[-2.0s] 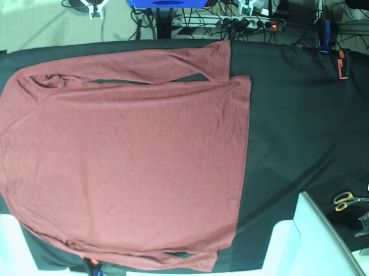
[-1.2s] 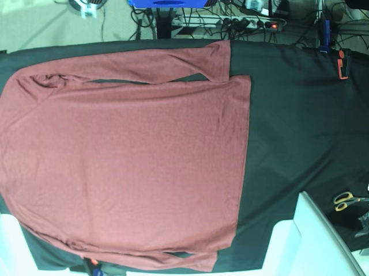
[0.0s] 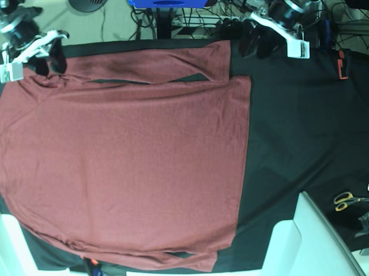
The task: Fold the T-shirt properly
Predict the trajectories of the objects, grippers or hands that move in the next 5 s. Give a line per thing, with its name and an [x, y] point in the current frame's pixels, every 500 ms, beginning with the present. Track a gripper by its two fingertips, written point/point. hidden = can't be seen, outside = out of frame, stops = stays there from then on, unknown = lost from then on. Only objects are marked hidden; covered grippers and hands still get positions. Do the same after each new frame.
red long-sleeved T-shirt: [126, 152] [126, 152] [126, 152] [126, 152] [126, 152] [126, 152] [126, 152] [126, 152] [126, 153] [125, 162] [125, 167]
robot's left gripper: [261, 58]/[247, 56] [260, 57]/[247, 58] [254, 61]/[241, 62] [233, 64]/[220, 66] [221, 64]/[220, 64] [221, 67]/[220, 67] [220, 68]/[220, 68] [220, 68]/[219, 68] [217, 77]/[217, 77] [238, 118]/[237, 118] [236, 159]/[235, 159]
robot's right gripper: [60, 76]/[45, 77] [49, 79]/[26, 80] [51, 76]/[30, 74] [51, 76]/[30, 75] [34, 82]/[15, 78] [5, 87]/[5, 87] [14, 103]/[14, 103] [19, 103]/[19, 103] [22, 98]/[22, 98] stops

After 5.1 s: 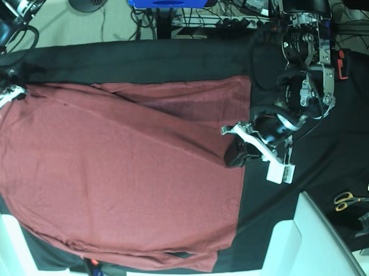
robot's left gripper: [231, 163]/[231, 163] [232, 169]/[231, 169] [211, 176]/[210, 176] [192, 192]/[192, 192] [192, 222]/[191, 222] [181, 204]/[180, 204] [195, 204]/[176, 203] [225, 208]/[188, 207] [251, 111]/[243, 111] [248, 82]/[248, 82] [240, 68]/[240, 68]
robot's right gripper: [23, 99]/[23, 98] [23, 102]/[22, 102] [23, 103]/[23, 103] [24, 102]/[23, 102] [24, 103]/[23, 102] [24, 102]/[23, 102] [24, 102]/[23, 102] [24, 103]/[23, 102] [2, 124]/outside [6, 135]/outside [12, 139]/[2, 122]

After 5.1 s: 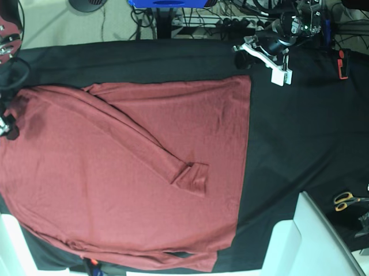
robot's left gripper: [240, 68]/[240, 68] [240, 70]/[240, 70] [240, 70]/[240, 70] [240, 72]/[230, 73] [250, 76]/[233, 86] [269, 66]/[254, 78] [257, 78]/[241, 90] [244, 86]/[237, 91] [240, 92]/[240, 92] [245, 93]/[245, 93] [248, 90]/[247, 90]
robot's right gripper: [12, 139]/[2, 122] [6, 133]/outside [11, 139]/[2, 122] [10, 127]/[10, 126] [10, 122]/[10, 122] [10, 122]/[10, 122] [9, 122]/[9, 122] [10, 122]/[9, 122] [9, 122]/[9, 122] [11, 117]/[11, 117] [11, 115]/[11, 115]

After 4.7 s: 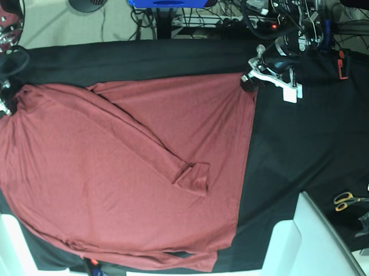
red long-sleeved T-shirt: [127, 166] [127, 166] [126, 168] [124, 171] [123, 175] [124, 180] stops
robot's left gripper: [248, 89]/[247, 89] [248, 90]/[247, 91] [242, 104]/[241, 104] [235, 121]/[234, 121] [239, 137]/[238, 137] [252, 136]/[252, 136] [249, 136]/[249, 136] [247, 134]/[247, 134] [251, 138]/[250, 139] [250, 135]/[250, 135] [250, 132]/[250, 132]
robot's right gripper: [11, 114]/[10, 114] [10, 114]/[10, 114] [5, 120]/[5, 119] [4, 130]/[4, 130] [4, 147]/[4, 146] [11, 149]/[11, 148] [7, 154]/[6, 154] [5, 156]/outside [36, 115]/[28, 101] [55, 123]/[46, 109] [54, 116]/[54, 115]

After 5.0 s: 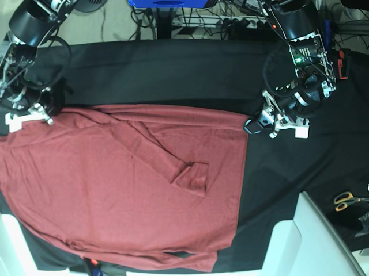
red long-sleeved T-shirt: [125, 182] [126, 182] [127, 183] [127, 183] [127, 183] [127, 183] [127, 183] [128, 183] [126, 181] [126, 177] [129, 173]
robot's left gripper: [250, 132]/[250, 132] [250, 132]/[250, 132] [250, 127]/[249, 127] [249, 125]/[249, 126] [250, 125]/[250, 126] [251, 125]/[251, 125] [252, 125]/[252, 125] [253, 125]/[253, 125] [257, 122]/[257, 122] [246, 111]/[245, 111] [260, 105]/[259, 106]
robot's right gripper: [54, 116]/[54, 115] [51, 128]/[51, 128] [53, 161]/[52, 161] [39, 171]/[27, 155] [5, 131]/[1, 115] [6, 140]/[2, 124] [6, 141]/[4, 128] [9, 132]/[9, 132] outside outside outside

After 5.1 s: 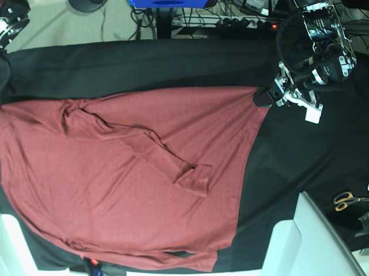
red long-sleeved T-shirt: [130, 172] [130, 172] [131, 170] [133, 170] [132, 170] [132, 170] [132, 170] [131, 170] [128, 174] [126, 180] [126, 183]
robot's left gripper: [259, 104]/[259, 105] [259, 104]/[259, 104] [260, 97]/[259, 98] [264, 98]/[264, 98] [263, 99]/[263, 99] [263, 99]/[263, 99] [263, 99]/[263, 99] [254, 106]/[254, 106] [252, 122]/[252, 123] [252, 141]/[252, 141] [264, 151]/[264, 151]
robot's right gripper: outside outside outside outside [11, 109]/[5, 95] [17, 115]/[14, 102] [16, 106]/[15, 105] [14, 118]/[14, 118] [11, 133]/[11, 132] [8, 139]/[8, 139] [12, 144]/[11, 144]

